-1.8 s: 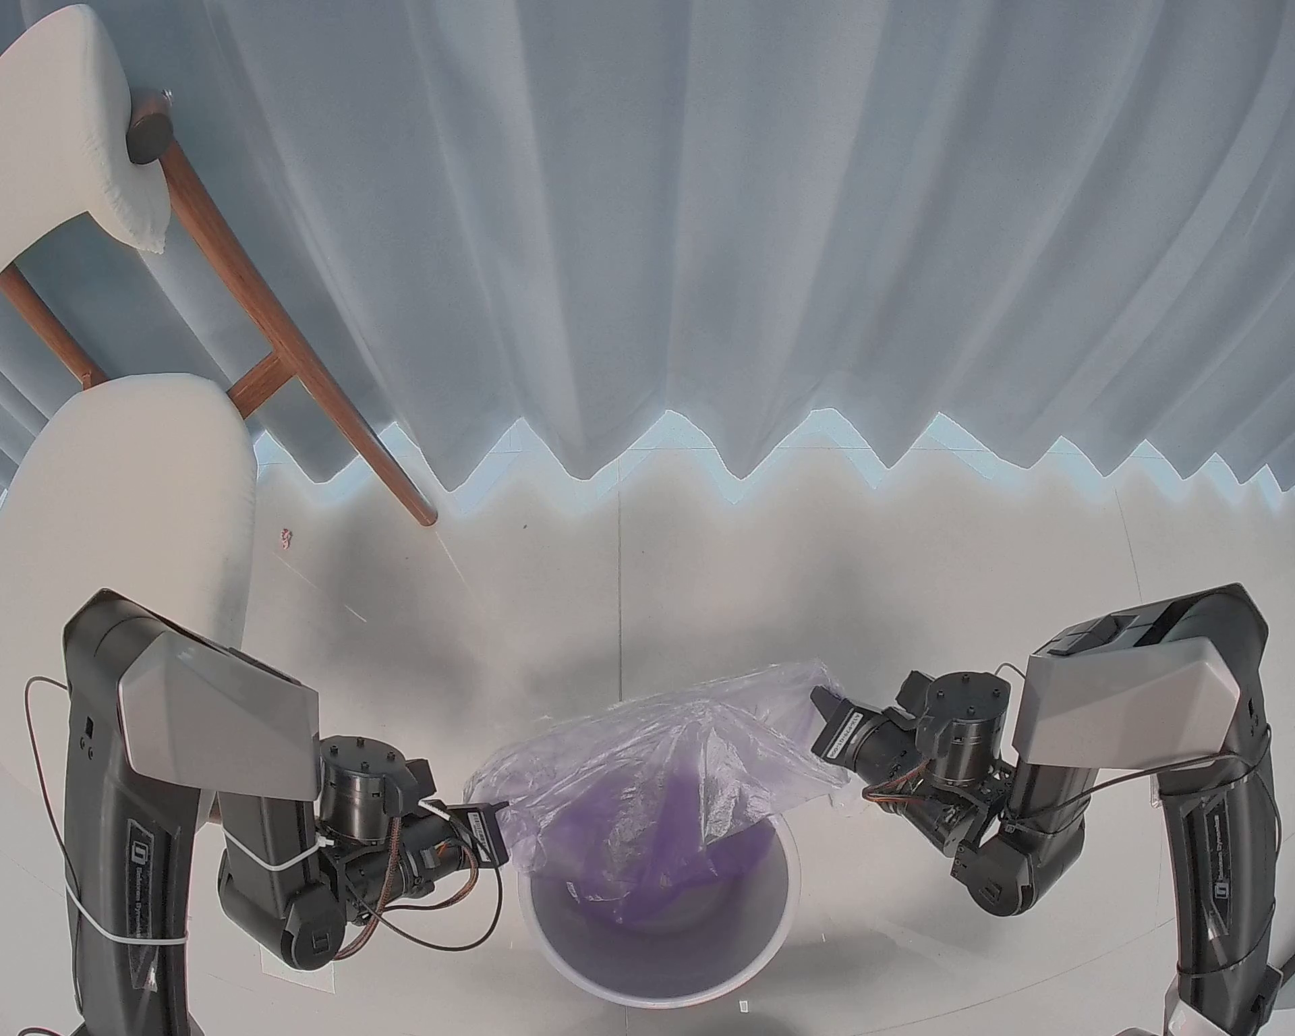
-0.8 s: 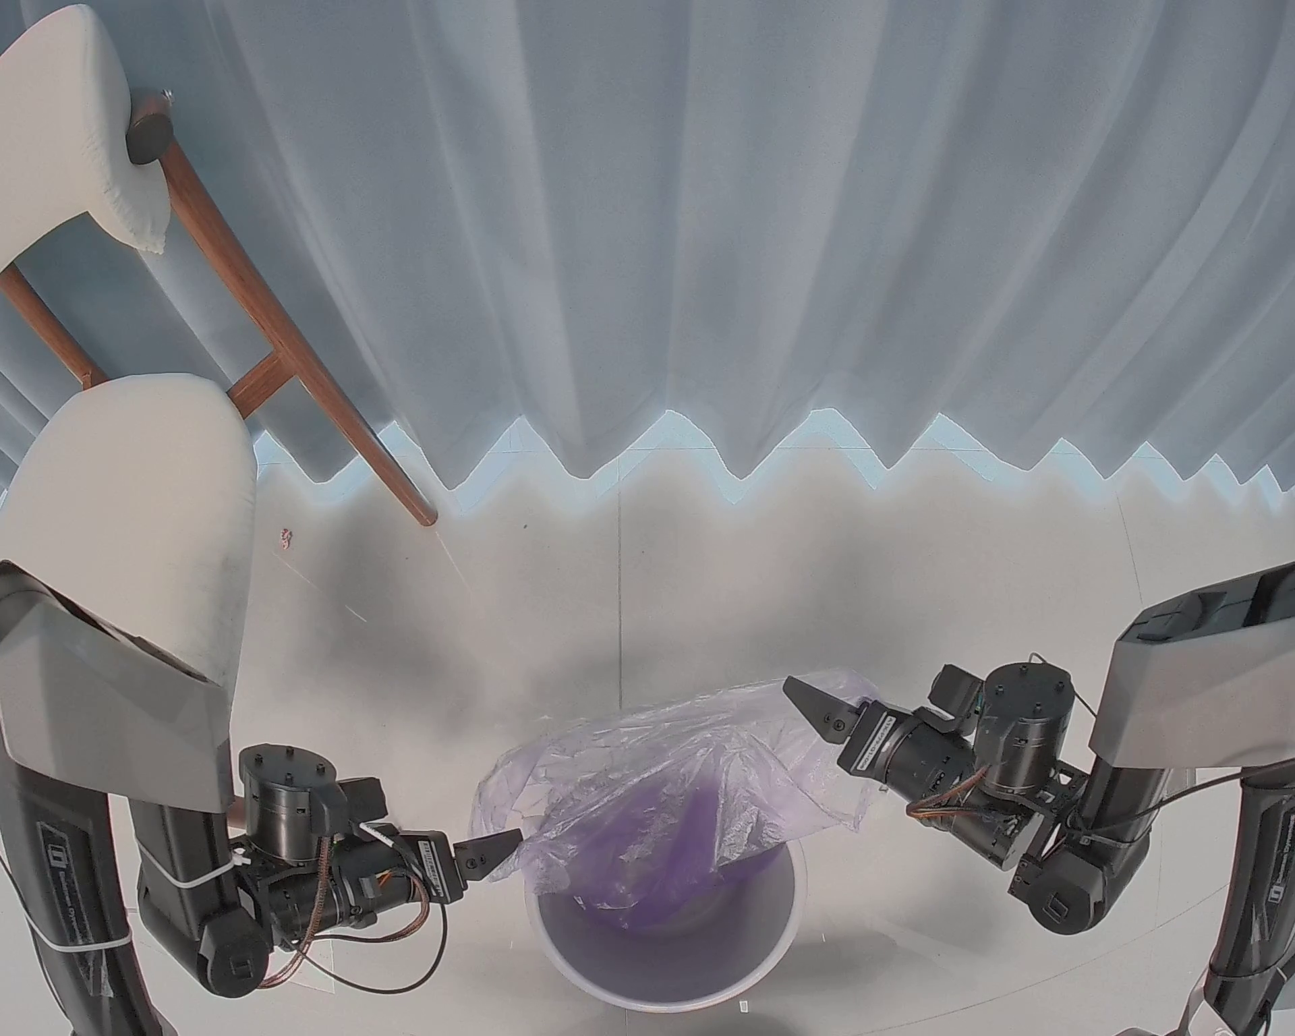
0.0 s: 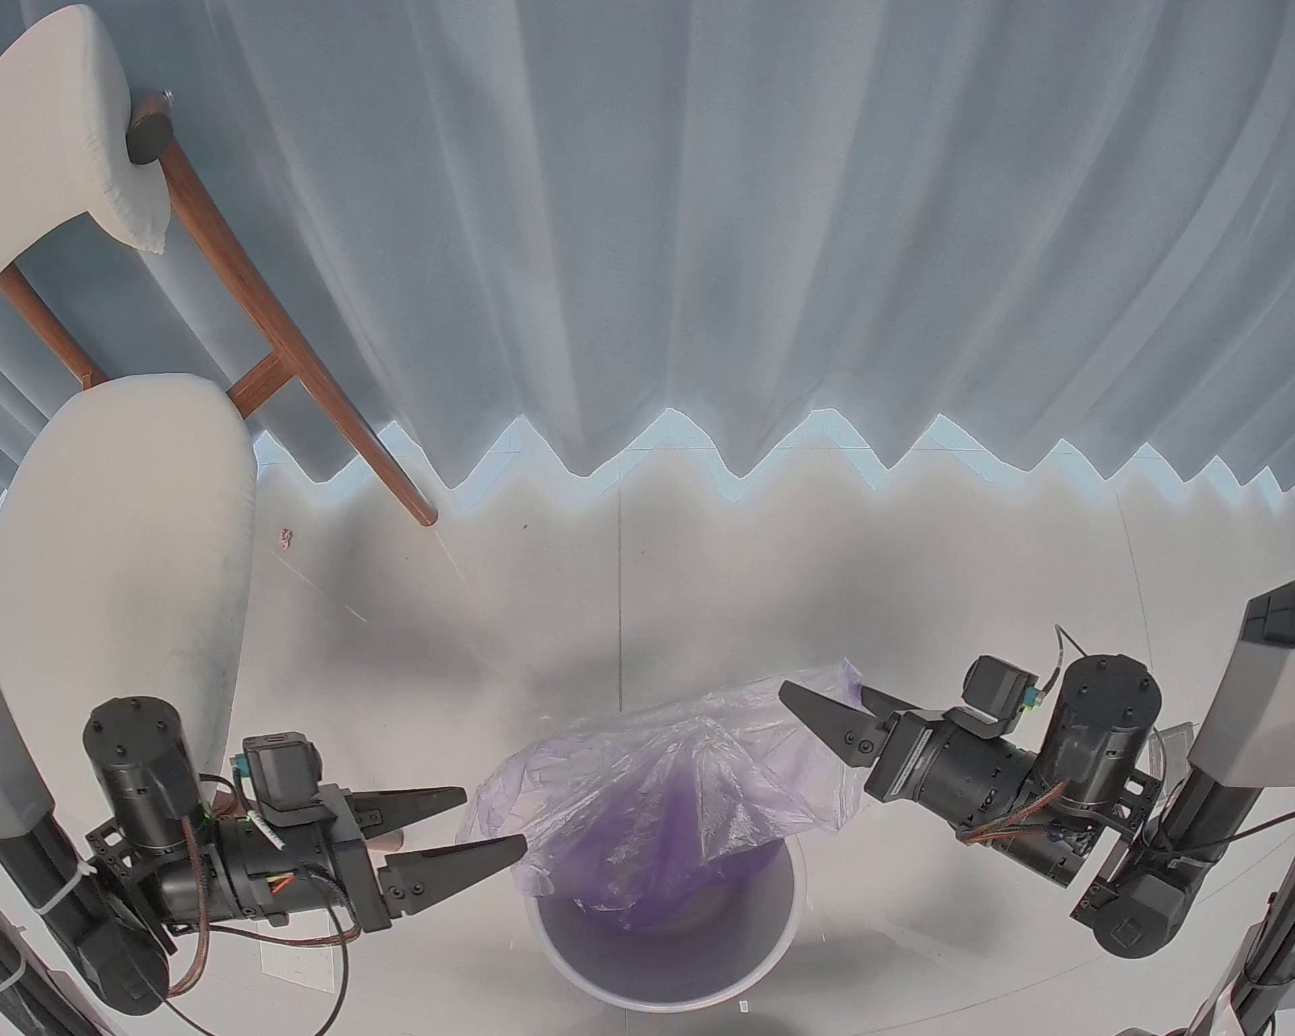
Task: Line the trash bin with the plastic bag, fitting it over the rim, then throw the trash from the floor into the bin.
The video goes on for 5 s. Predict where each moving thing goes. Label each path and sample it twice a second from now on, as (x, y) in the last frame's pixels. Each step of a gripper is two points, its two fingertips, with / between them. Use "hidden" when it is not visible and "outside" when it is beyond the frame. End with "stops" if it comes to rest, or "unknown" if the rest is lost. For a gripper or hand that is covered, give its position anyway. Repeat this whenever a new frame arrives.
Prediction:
purple plastic bag: (664, 791) (672, 783) (664, 722) (660, 688) (659, 682) (657, 682) (622, 726) (598, 757) (593, 764) (585, 773) (585, 771)
round grey trash bin: (666, 880) (666, 873) (662, 814) (660, 781) stops
robot's left gripper: (461, 798)/(518, 845) (443, 747)/(486, 815) (464, 743)/(515, 801) (446, 660)/(503, 702) (485, 700)/(541, 742) (529, 731)/(562, 761) (523, 851)/(525, 856) (520, 930)/(521, 935) (533, 949)/(534, 954) (553, 971)/(554, 977) (556, 974)/(556, 979)
robot's right gripper: (785, 700)/(855, 703) (830, 630)/(895, 629) (849, 601)/(909, 603) (844, 608)/(905, 608) (823, 640)/(886, 631) (808, 661)/(873, 647) (800, 675)/(868, 660) (771, 763)/(848, 736) (701, 760)/(804, 739) (615, 741)/(729, 720) (675, 752)/(687, 749)

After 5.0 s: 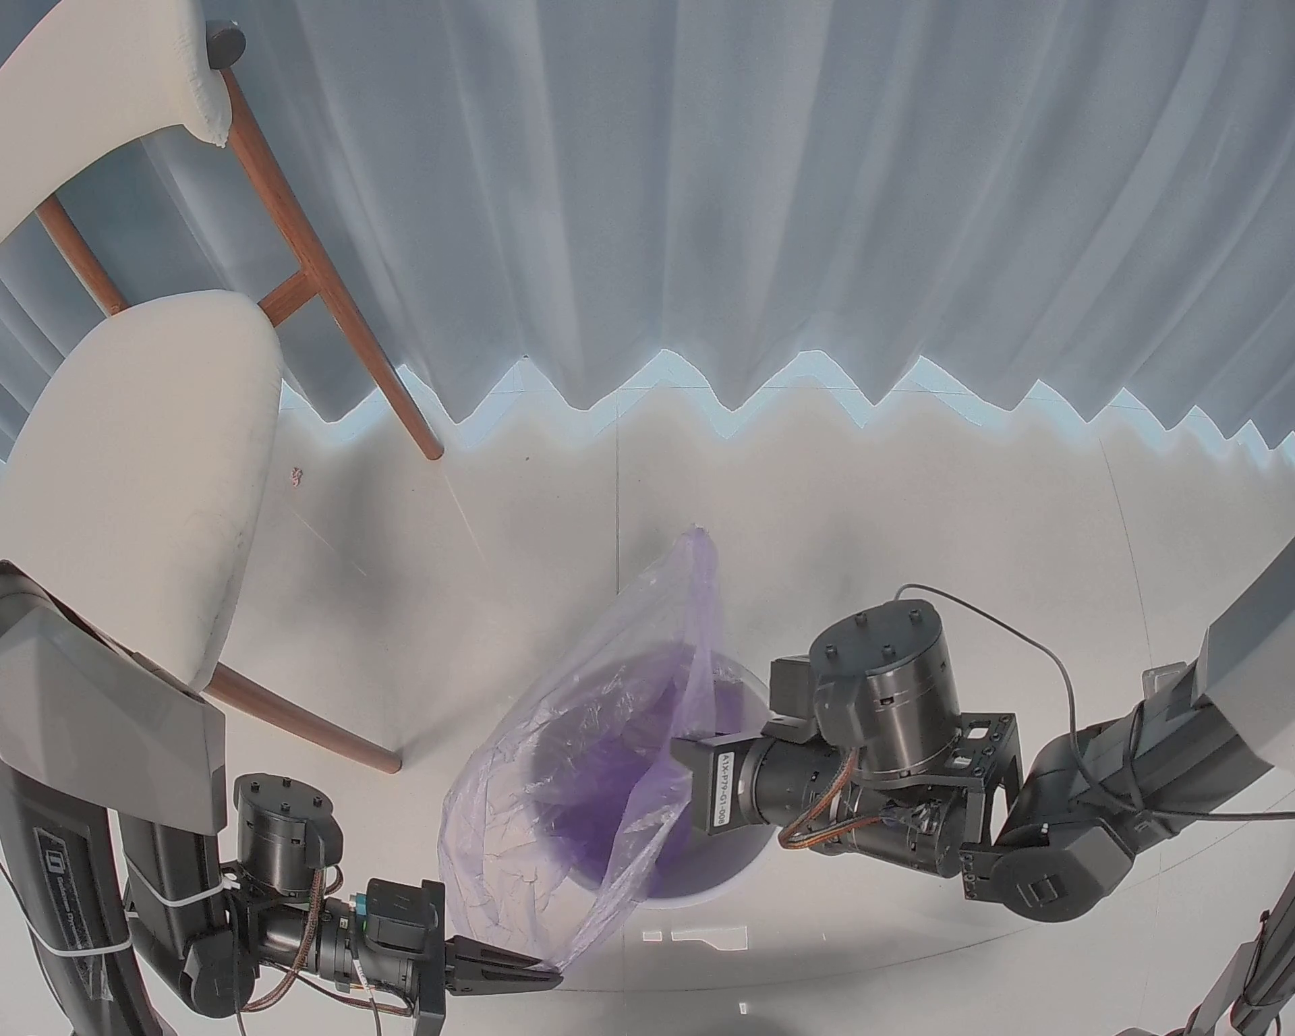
purple plastic bag: (585, 771) (634, 771) (664, 776) (673, 795) (681, 810) (664, 797) (649, 778) (646, 772) (643, 767) (646, 769) (654, 782)
robot's left gripper: (556, 974)/(556, 979) (555, 976)/(556, 981) (557, 981)/(558, 986) (554, 985)/(555, 990) (551, 988)/(552, 993) (539, 960)/(549, 1003) (514, 902)/(539, 1002) (496, 884)/(524, 984) (487, 860)/(518, 968) (473, 838)/(508, 944) (478, 845)/(543, 892)
robot's right gripper: (675, 752)/(687, 749) (809, 754)/(815, 753) (847, 816)/(853, 815) (831, 870)/(836, 869) (825, 878)/(830, 878) (797, 860)/(802, 859) (790, 841)/(795, 840) (781, 818)/(785, 818) (785, 817)/(790, 816) (795, 823)/(800, 822) (801, 854)/(806, 853)

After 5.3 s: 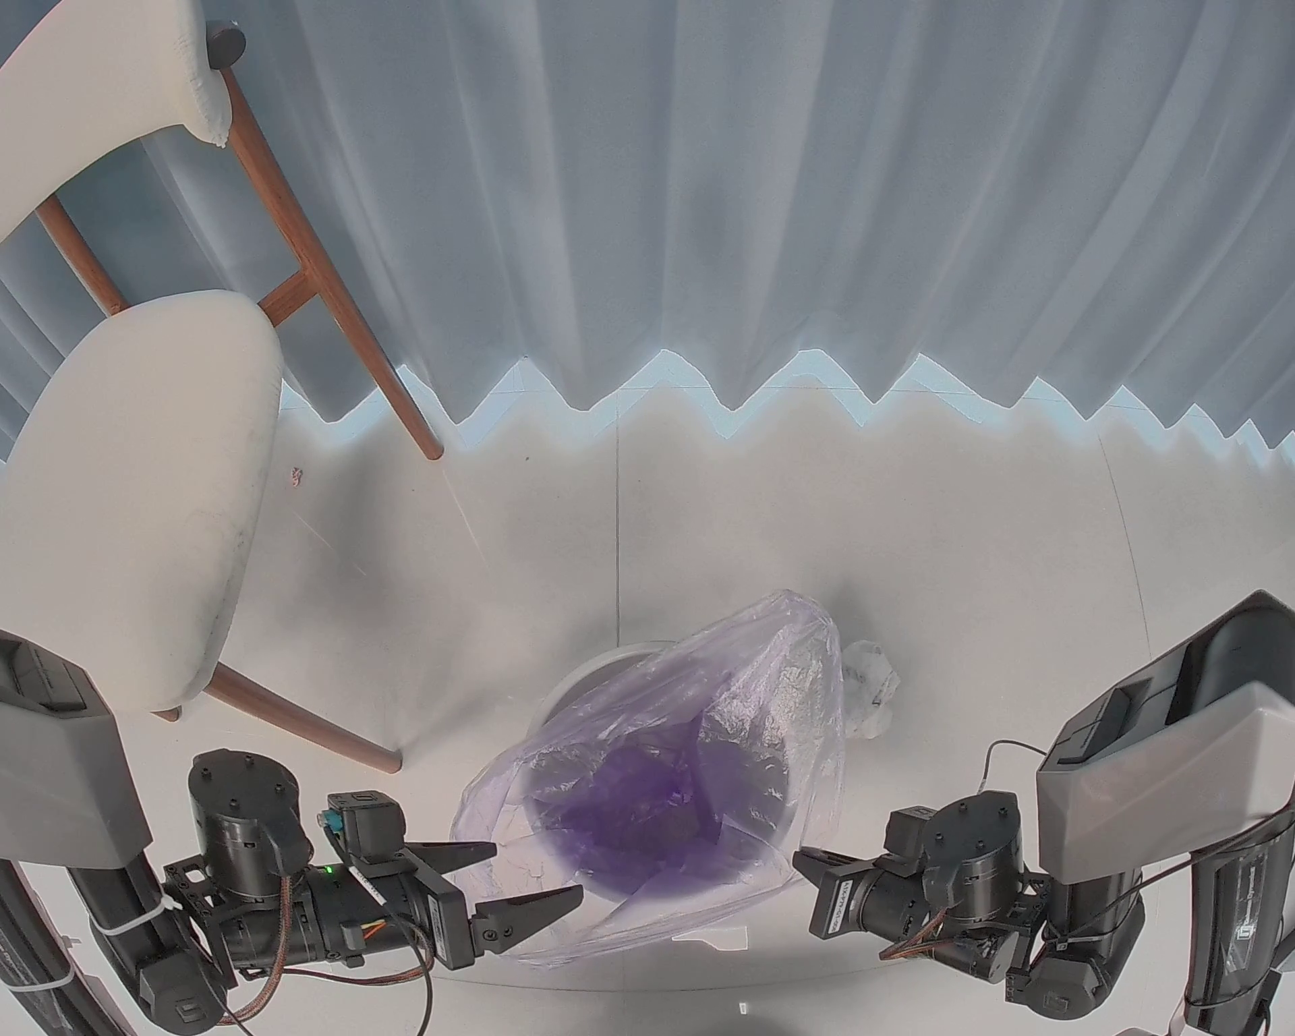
purple plastic bag: (660, 791) (658, 791) (639, 767) (639, 765) (595, 736) (593, 739) (592, 742) (594, 753) (613, 795) (615, 797) (629, 785)
round grey trash bin: (660, 775) (660, 775) (660, 775) (654, 775) (601, 757) stops
robot's left gripper: (493, 851)/(575, 895) (468, 759)/(562, 814) (456, 781)/(551, 843) (480, 799)/(568, 865) (470, 788)/(564, 846) (451, 814)/(545, 890) (510, 848)/(596, 924) (558, 928)/(561, 933) (594, 969)/(597, 974) (614, 964)/(616, 968) (615, 951)/(618, 955)
robot's right gripper: (799, 865)/(803, 864) (793, 864)/(797, 863) (742, 860)/(829, 844) (748, 864)/(835, 842) (750, 863)/(837, 842) (748, 860)/(835, 839) (758, 842)/(844, 823) (781, 789)/(863, 779) (784, 809)/(871, 792) (757, 746)/(847, 729) (812, 669)/(817, 669)

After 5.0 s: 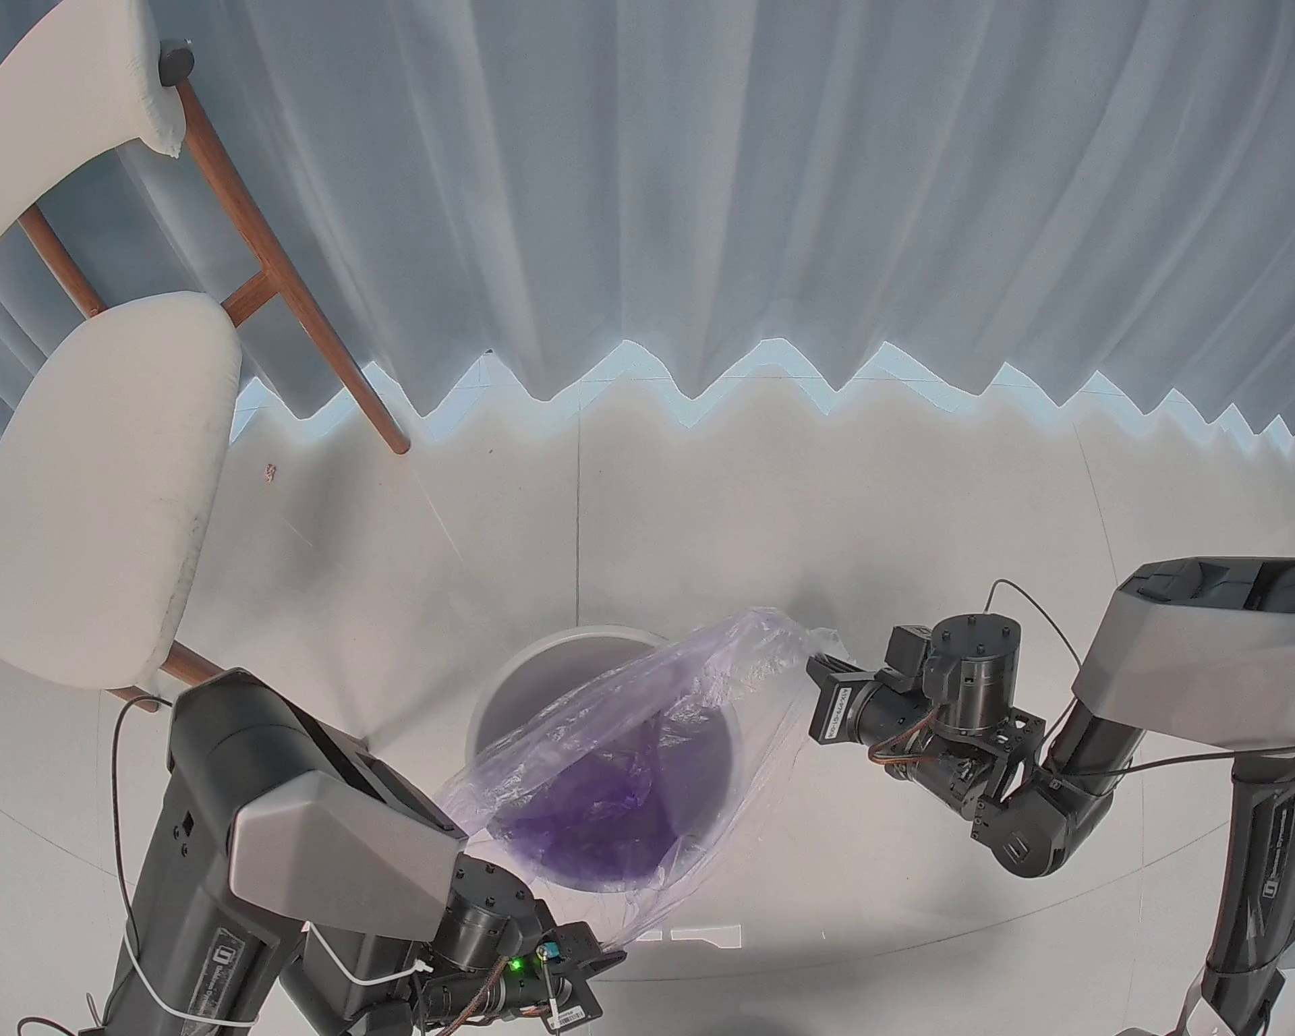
purple plastic bag: (629, 785) (629, 797) (629, 799) (628, 799) (627, 808) (627, 822) (627, 836) stops
round grey trash bin: (601, 759) (601, 759) (601, 759) (601, 759) (601, 767) (601, 780) (601, 793) stops
robot's left gripper: (615, 951)/(618, 955) (603, 959)/(607, 965) (575, 946)/(619, 1034) (573, 938)/outside (569, 766)/(669, 885) (524, 379)/(647, 439) (504, 482)/(610, 529) (468, 625)/(570, 688) (435, 725)/(522, 789) (456, 786)/(536, 855) (453, 799)/(534, 869)
robot's right gripper: (812, 669)/(817, 669) (815, 680)/(820, 680) (783, 689)/(857, 687) (797, 686)/(879, 689) (826, 644)/(901, 655) (816, 632)/(890, 641) (809, 650)/(884, 652) (815, 644)/(890, 647) (818, 647)/(893, 650) (815, 656)/(890, 657) (814, 662)/(889, 662)

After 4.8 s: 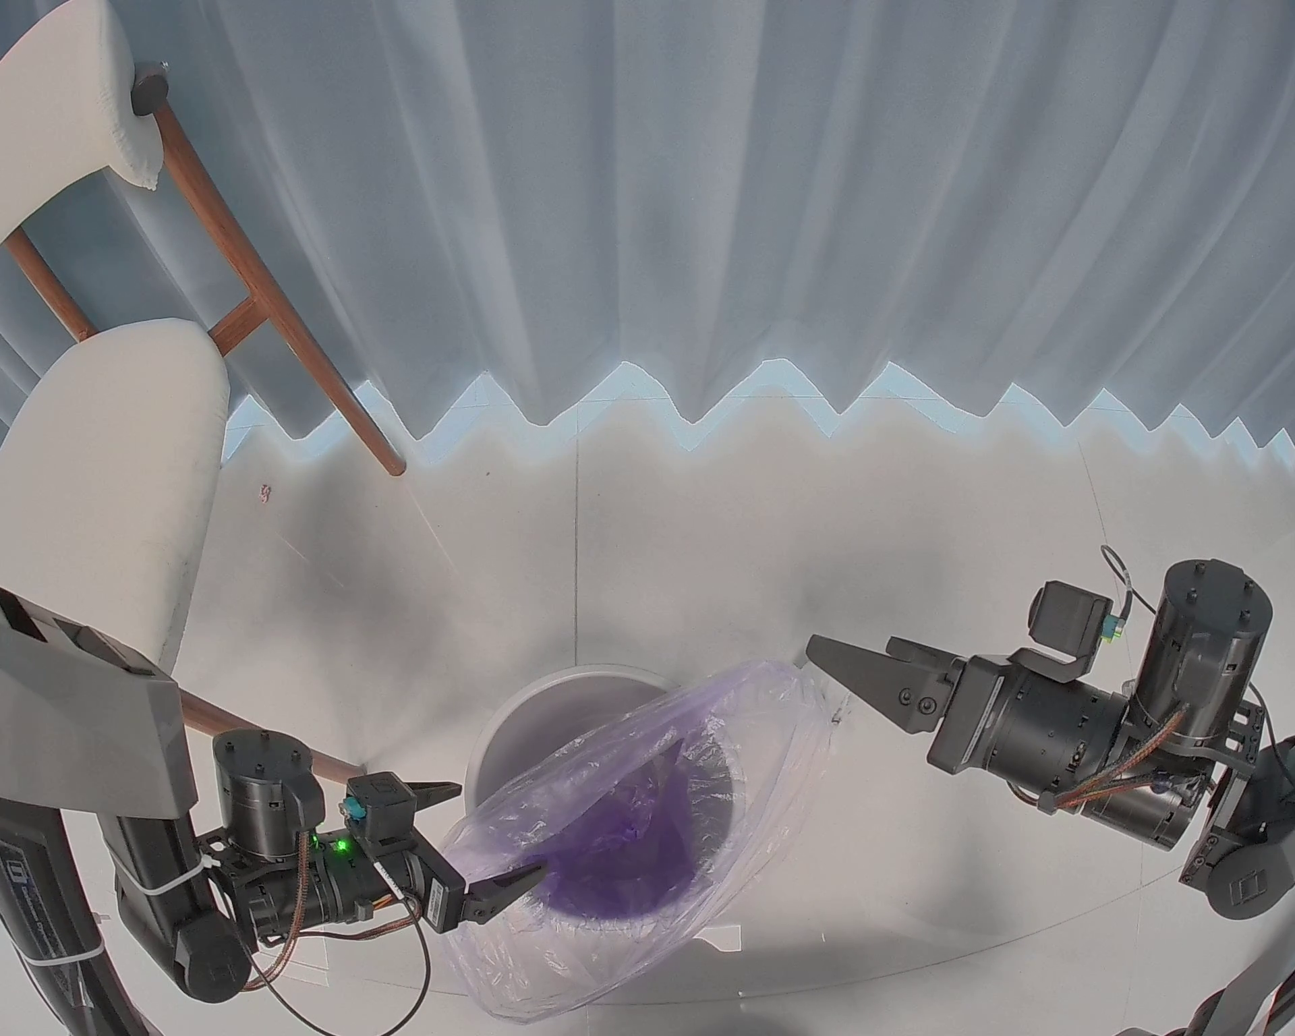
purple plastic bag: (627, 838) (627, 838) (621, 824) (614, 809) (607, 795) (611, 795) (606, 794) (603, 773) (607, 770) (611, 777) (613, 798)
robot's left gripper: (459, 793)/(541, 866) (473, 831)/(508, 862) (450, 715)/(455, 717) (438, 698)/(442, 699) (438, 706)/(442, 708) (443, 705)/(448, 706) (446, 701)/(450, 703) (447, 675)/(451, 676) (448, 668)/(452, 669) (453, 702)/(456, 702) (466, 717)/(470, 716)
robot's right gripper: (814, 659)/(890, 659) (809, 668)/(886, 668) (798, 681)/(877, 679) (795, 687)/(875, 684) (793, 704)/(876, 700) (741, 724)/(822, 687) (704, 709)/(770, 679) (720, 642)/(724, 640) (723, 619)/(728, 619) (739, 643)/(743, 643) (749, 670)/(753, 670)

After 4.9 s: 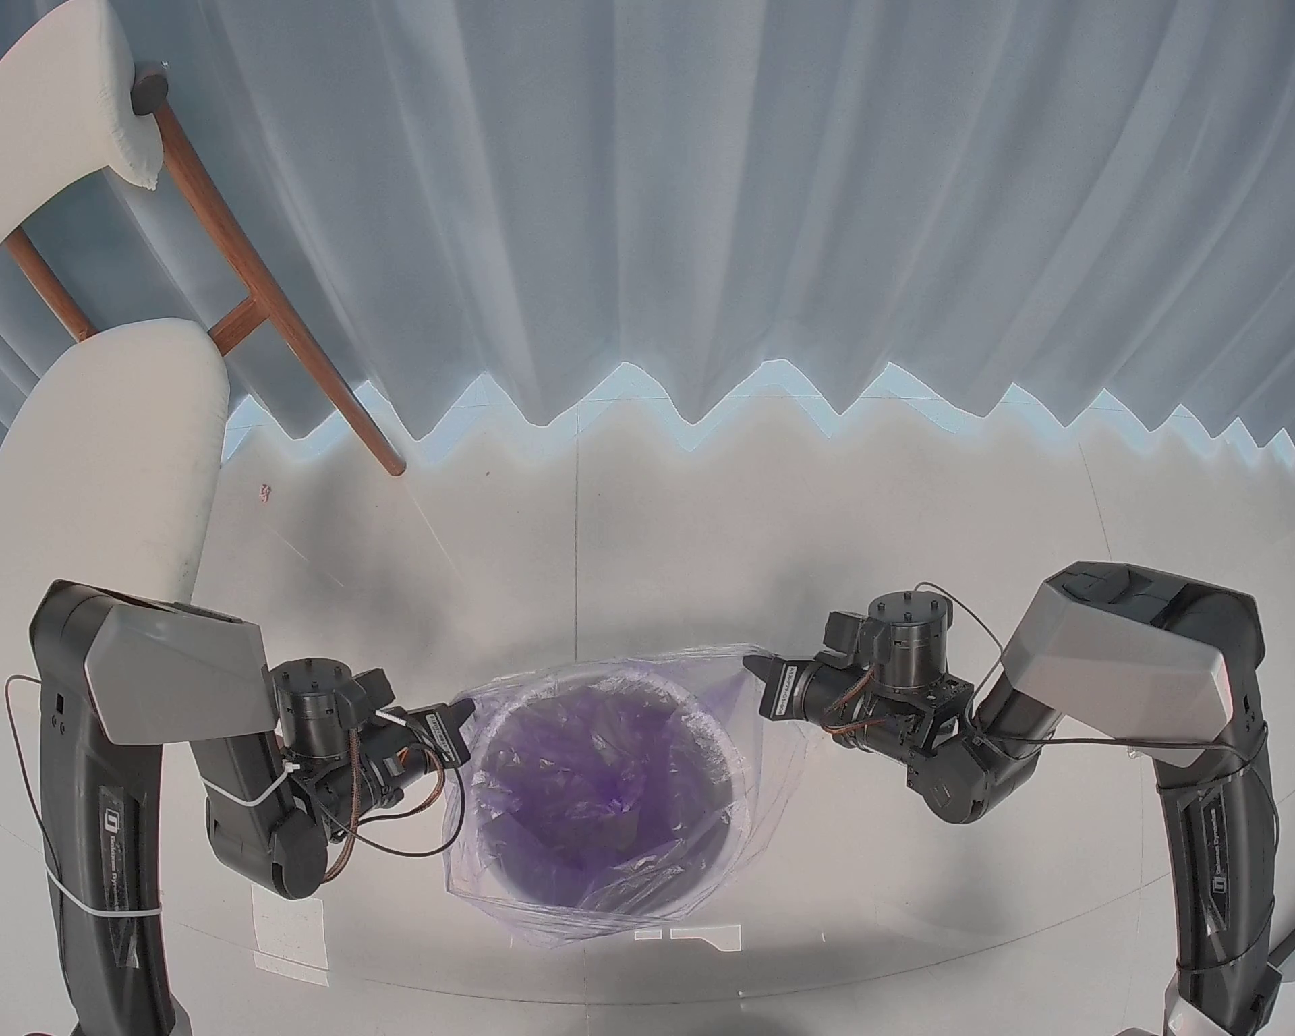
purple plastic bag: (613, 791) (611, 826) (612, 840) (612, 842) (613, 832) (620, 832) (619, 832) (617, 832) (613, 832) (614, 772) (615, 733)
round grey trash bin: (605, 795) (609, 828) (610, 841) (610, 848) (609, 844) (611, 844) (610, 844) (609, 844) (609, 844) (609, 783) (610, 742)
robot's left gripper: (467, 708)/(470, 707) (450, 753)/(454, 752) (433, 776)/(436, 775) (433, 774)/(436, 772) (428, 767)/(432, 765) (433, 786)/(436, 784) (433, 810)/(469, 791) (407, 798)/(470, 756) (356, 724)/(415, 678) (309, 770)/(330, 745) (355, 746)/(378, 725)
robot's right gripper: (747, 664)/(751, 664) (756, 687)/(760, 687) (766, 708)/(770, 709) (745, 692)/(780, 700) (746, 692)/(810, 708) (766, 683)/(827, 697) (764, 685)/(826, 697) (768, 712)/(837, 712) (772, 714)/(843, 714) (804, 704)/(872, 709) (795, 667)/(863, 676)

